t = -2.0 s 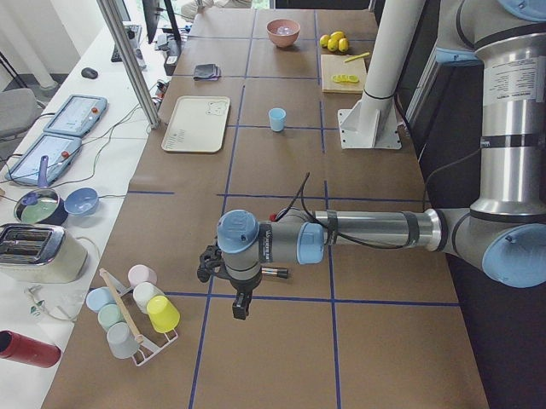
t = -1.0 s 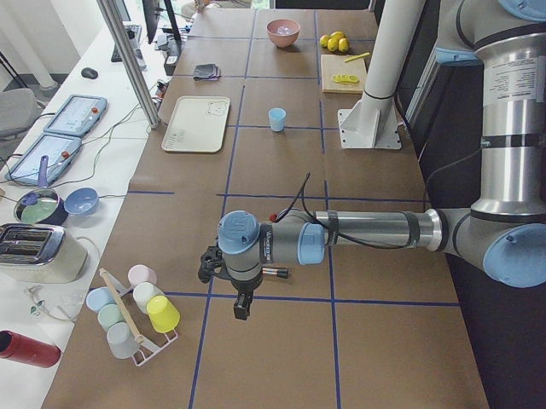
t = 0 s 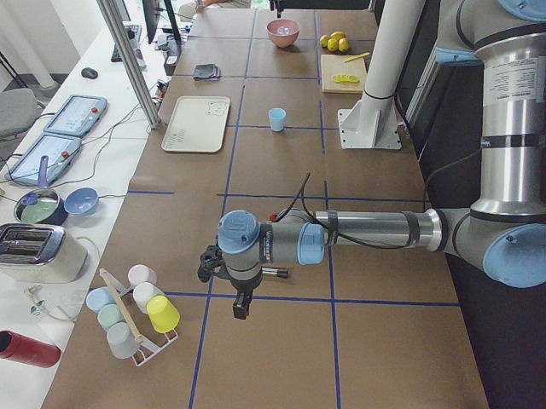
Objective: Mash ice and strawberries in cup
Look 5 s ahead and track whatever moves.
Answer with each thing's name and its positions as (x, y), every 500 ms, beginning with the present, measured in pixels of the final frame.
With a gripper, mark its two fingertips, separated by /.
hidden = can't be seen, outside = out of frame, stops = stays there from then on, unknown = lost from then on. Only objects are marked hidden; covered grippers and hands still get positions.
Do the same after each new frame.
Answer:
robot's right gripper: (279, 20)/(273, 13) (279, 29)/(273, 23) (281, 33)/(274, 27) (282, 35)/(275, 29) (283, 35)/(277, 30) (284, 35)/(279, 31) (282, 34)/(279, 32) (275, 28)/(272, 26) (262, 23)/(261, 21) (258, 48)/(258, 46) (266, 85)/(267, 82)

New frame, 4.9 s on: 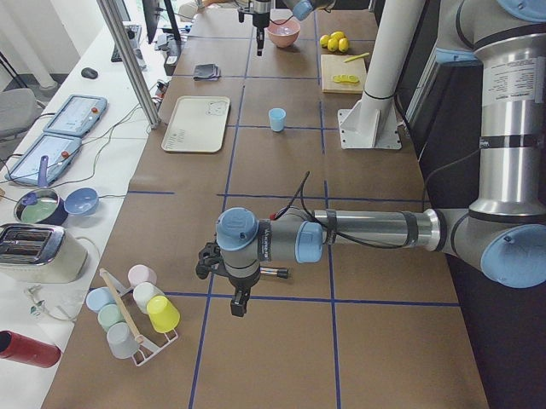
robot's right gripper: (264, 79)/(264, 77) (275, 108)/(276, 104) (279, 113)/(279, 107) (279, 112)/(279, 100) (274, 84)/(271, 73) (275, 49)/(269, 40) (283, 26)/(274, 20) (288, 24)/(278, 19) (287, 28)/(278, 23) (289, 33)/(280, 29) (291, 34)/(283, 31)

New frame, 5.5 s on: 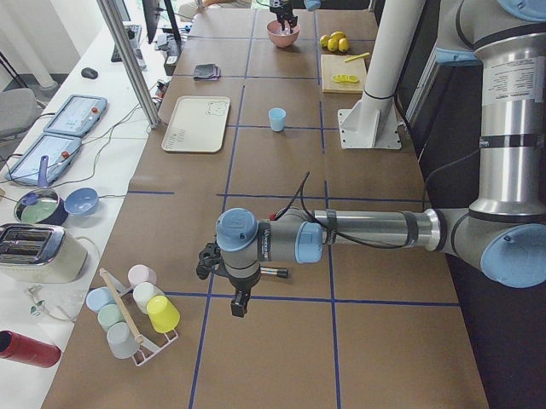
robot's right gripper: (292, 35)/(285, 33) (290, 35)/(286, 34) (287, 33)/(285, 32) (276, 26)/(274, 24) (263, 35)/(263, 34) (267, 68)/(266, 66) (275, 98)/(275, 96) (275, 112)/(275, 109) (275, 115)/(275, 109) (273, 114)/(274, 102) (265, 88)/(263, 77)

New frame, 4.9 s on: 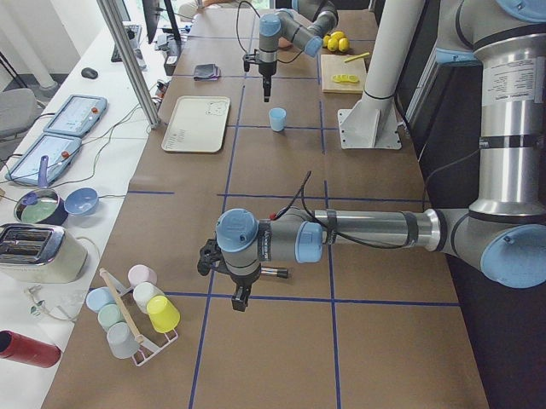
robot's right gripper: (265, 94)/(264, 83) (266, 55)/(261, 46) (274, 27)/(267, 20) (281, 25)/(274, 19) (286, 28)/(279, 22) (286, 29)/(280, 23) (287, 30)/(281, 25) stops

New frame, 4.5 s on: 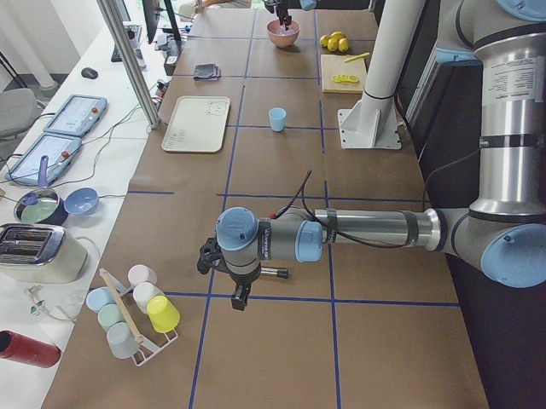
robot's right gripper: (288, 32)/(283, 27) (288, 32)/(283, 28) (286, 32)/(285, 30) (283, 25)/(281, 23) (267, 18)/(266, 17) (257, 34)/(256, 32) (262, 68)/(261, 66) (271, 103)/(271, 101) (279, 112)/(279, 109) (278, 115)/(279, 106) (265, 104)/(267, 92)

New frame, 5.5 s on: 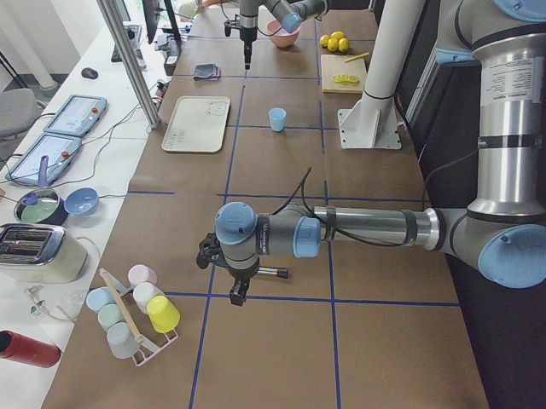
red strawberry: hidden hidden hidden hidden hidden (273, 218) (273, 218) (273, 218) (273, 212) (273, 198) (272, 184)
robot's left gripper: (242, 298)/(253, 269) (233, 293)/(246, 264) (220, 285)/(236, 258) (212, 274)/(225, 246) (227, 244)/(237, 220) (247, 239)/(252, 217) (260, 230)/(265, 210) (268, 226)/(272, 207) (272, 222)/(274, 212) (272, 216)/(274, 209) (272, 184)/(274, 179)
robot's right gripper: (248, 68)/(248, 58) (255, 34)/(251, 26) (274, 12)/(270, 5) (289, 8)/(288, 1) stops

